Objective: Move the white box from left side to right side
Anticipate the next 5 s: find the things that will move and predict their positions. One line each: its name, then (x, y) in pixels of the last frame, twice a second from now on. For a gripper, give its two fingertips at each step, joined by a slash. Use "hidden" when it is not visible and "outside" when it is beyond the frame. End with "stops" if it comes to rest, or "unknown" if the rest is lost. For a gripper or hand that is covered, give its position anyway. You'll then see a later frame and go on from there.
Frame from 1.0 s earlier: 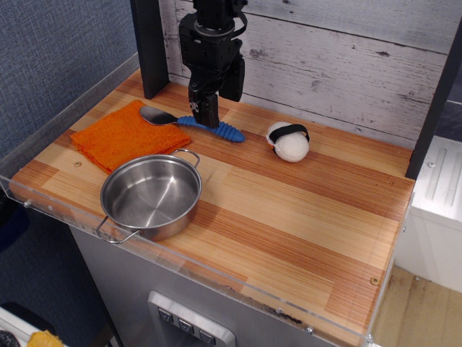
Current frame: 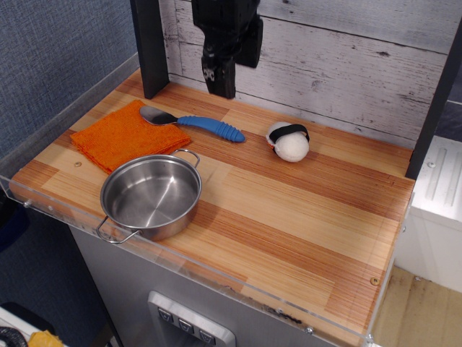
white sushi toy with black band: (288, 142) (288, 142) (288, 142) (288, 143) (282, 145) (283, 144) (280, 127) (298, 129) (322, 160) (311, 202) (305, 249)
black robot gripper: (225, 98)/(250, 67) (237, 96)/(267, 68) (250, 123)/(290, 106) (260, 151)/(298, 135) (266, 167)/(299, 153) (269, 165)/(297, 152) (266, 146)/(295, 133) (282, 152)/(315, 139) (300, 187)/(342, 174) (287, 226)/(332, 216) (282, 269)/(329, 263)

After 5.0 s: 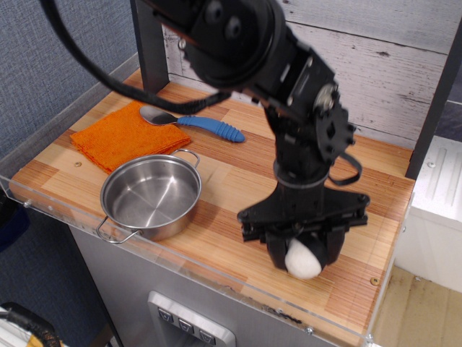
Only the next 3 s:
white sushi toy with black band: (305, 249) (313, 260) (320, 259) (317, 259) stops
black robot gripper: (282, 269)/(329, 263) (289, 279)/(336, 274) (292, 280)/(353, 274) (291, 269)/(358, 261) (301, 248)/(375, 239) (326, 200)/(410, 181) (322, 163)/(409, 140)

